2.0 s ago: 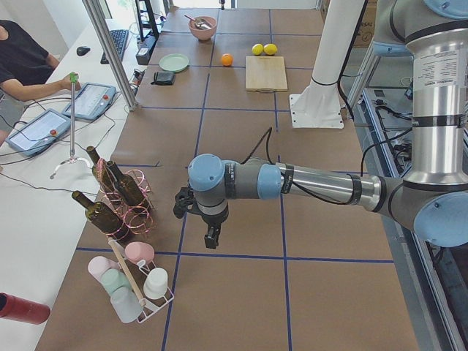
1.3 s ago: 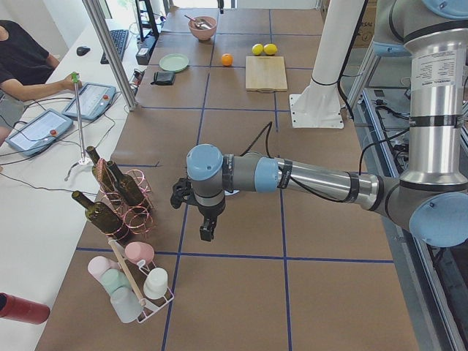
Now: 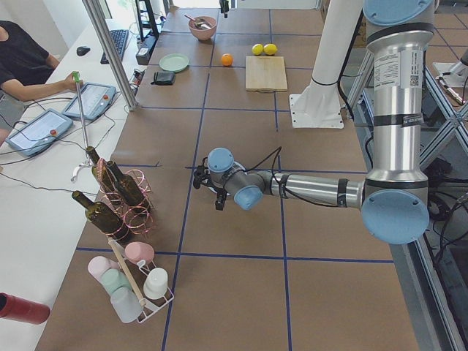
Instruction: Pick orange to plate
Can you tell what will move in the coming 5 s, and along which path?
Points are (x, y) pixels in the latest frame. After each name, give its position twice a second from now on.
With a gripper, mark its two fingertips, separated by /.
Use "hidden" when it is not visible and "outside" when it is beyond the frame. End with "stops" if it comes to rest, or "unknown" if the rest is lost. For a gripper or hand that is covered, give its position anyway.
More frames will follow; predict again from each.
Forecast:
light blue plate: (225, 178) (225, 178) (224, 169) (223, 160) (222, 150) (225, 132) (229, 111) (230, 107) stops
robot's left gripper: (222, 205)/(227, 186) (225, 202)/(229, 184) (227, 200)/(228, 190) (226, 198)/(227, 192) (223, 176)/(223, 175) (219, 132)/(219, 131) (231, 117)/(231, 116) (234, 117)/(234, 117) (236, 113)/(234, 103) (237, 104)/(236, 88) (237, 104)/(236, 88)
robot's right gripper: (225, 17)/(221, 13) (226, 17)/(223, 12) (227, 17)/(223, 12) (227, 17)/(223, 12) (226, 16)/(222, 12) (226, 15)/(222, 11) (226, 15)/(222, 10) (227, 15)/(223, 11) (226, 16)/(223, 12) (223, 26)/(223, 23) (225, 44)/(225, 39)

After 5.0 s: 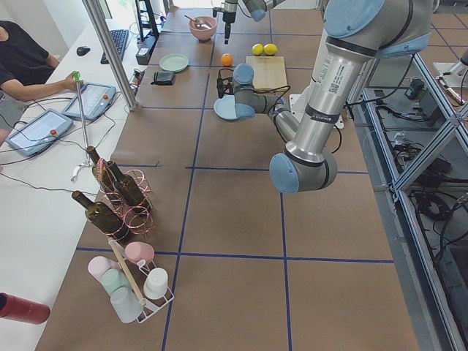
orange: (227, 60) (227, 60) (227, 60) (227, 60) (227, 64) (228, 75) (228, 86) (230, 96) (233, 102) stops
robot's right gripper: (225, 43)/(225, 38) (222, 54)/(223, 46) (222, 58)/(224, 50) (225, 62)/(226, 53) (224, 65)/(225, 57) (223, 64)/(224, 57) (225, 83)/(229, 77) (225, 101)/(229, 95) (227, 106)/(231, 99) (228, 102)/(232, 94) (227, 60)/(232, 56)

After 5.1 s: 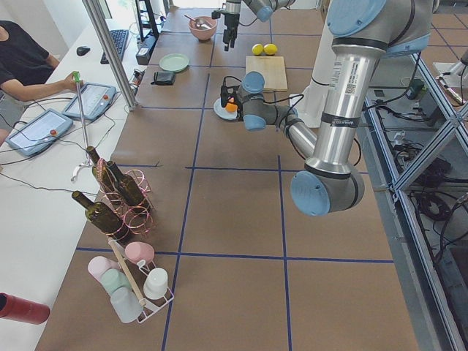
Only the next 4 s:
robot's left gripper: (238, 116)/(238, 99) (227, 144)/(231, 127) (215, 180)/(225, 163) (216, 210)/(227, 189) (226, 224)/(236, 201) (226, 234)/(235, 212) (233, 237)/(239, 214) stops
robot's right gripper: (226, 52)/(231, 48) (222, 23)/(225, 19) (221, 8)/(221, 4) (221, 1)/outside stops

